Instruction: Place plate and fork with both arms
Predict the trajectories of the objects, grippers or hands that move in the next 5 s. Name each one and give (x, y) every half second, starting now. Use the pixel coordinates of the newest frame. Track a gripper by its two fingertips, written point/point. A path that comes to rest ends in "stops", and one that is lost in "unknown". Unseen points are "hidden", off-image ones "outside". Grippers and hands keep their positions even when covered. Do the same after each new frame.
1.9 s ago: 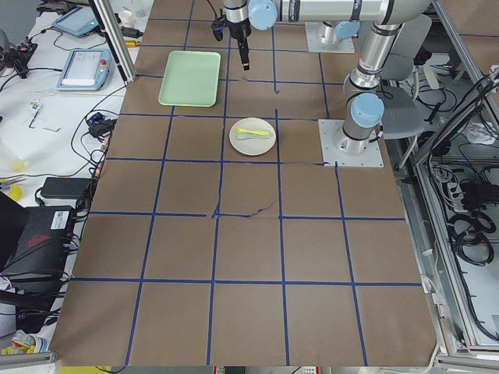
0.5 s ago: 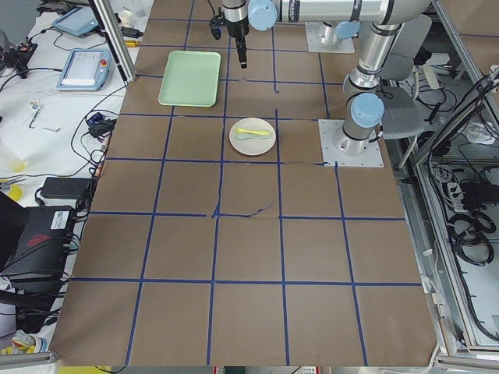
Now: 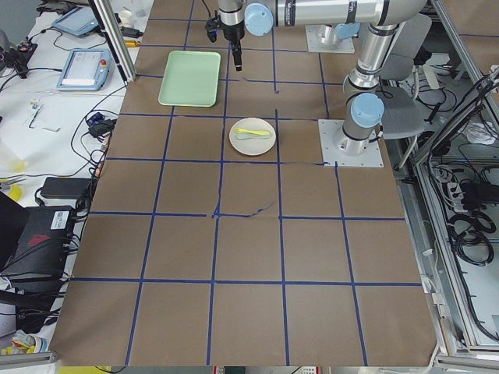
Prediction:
white round plate: (253, 136) (253, 136) (253, 136) (253, 136) (253, 136) (253, 136) (253, 136) (250, 134) (234, 117) (219, 100) (206, 87)
yellow plastic fork: (253, 132) (253, 132) (253, 132) (253, 132) (253, 132) (253, 132) (253, 132) (250, 129) (234, 112) (219, 96) (210, 87)
robot's left gripper: (239, 71)/(237, 56) (239, 71)/(236, 56) (239, 73)/(237, 58) (235, 92)/(232, 76) (237, 140)/(235, 122) (248, 162)/(247, 145) (254, 162)/(253, 149) (254, 157)/(254, 155) (244, 146)/(244, 145) (225, 124)/(225, 123) (201, 99)/(201, 98)

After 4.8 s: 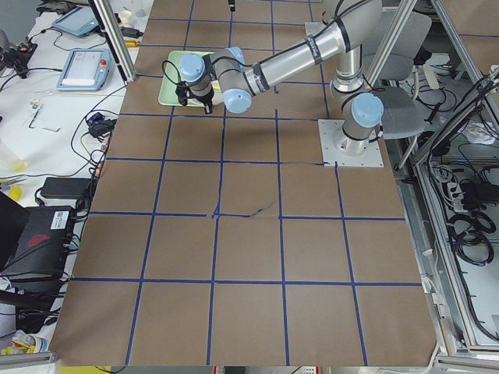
white round plate: (210, 90) (200, 83) (190, 75) stops
yellow plastic fork: (210, 87) hidden hidden hidden hidden hidden (190, 71) stops
robot's left gripper: (211, 108)/(211, 107) (190, 90)/(190, 89) (186, 82)/(186, 81) (190, 85)/(189, 84) (190, 89)/(190, 88) (188, 92)/(187, 77) (196, 100)/(198, 84) (208, 104)/(209, 88) (215, 106)/(216, 90) (216, 110)/(217, 94) (216, 111)/(217, 95)
robot's right gripper: (232, 11)/outside (233, 11)/outside (233, 11)/outside (233, 11)/outside (230, 12)/(230, 0) (212, 15)/(214, 3) (192, 30)/(195, 20) (189, 50)/(192, 43) (190, 63)/(192, 56) (190, 69)/(192, 64) (191, 72)/(193, 67)

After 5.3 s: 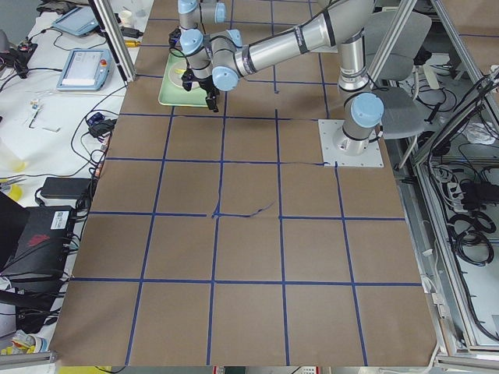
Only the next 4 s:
yellow plastic fork: (190, 71) (190, 71) (190, 68) (190, 61) (190, 54) hidden hidden hidden hidden
robot's left gripper: (217, 112)/(218, 96) (217, 113)/(218, 97) (217, 113)/(218, 98) (216, 114)/(217, 98) (217, 112)/(218, 96) (219, 111)/(220, 95) (222, 108)/(223, 92) (227, 96)/(227, 80) (226, 84)/(225, 68)
robot's right gripper: (192, 73)/(193, 69) (192, 73)/(193, 70) (191, 69)/(192, 68) (187, 54)/(187, 53) (192, 51)/(192, 50) (194, 57)/(195, 56) (195, 56)/(197, 51) (204, 31)/(206, 20) (220, 9)/outside

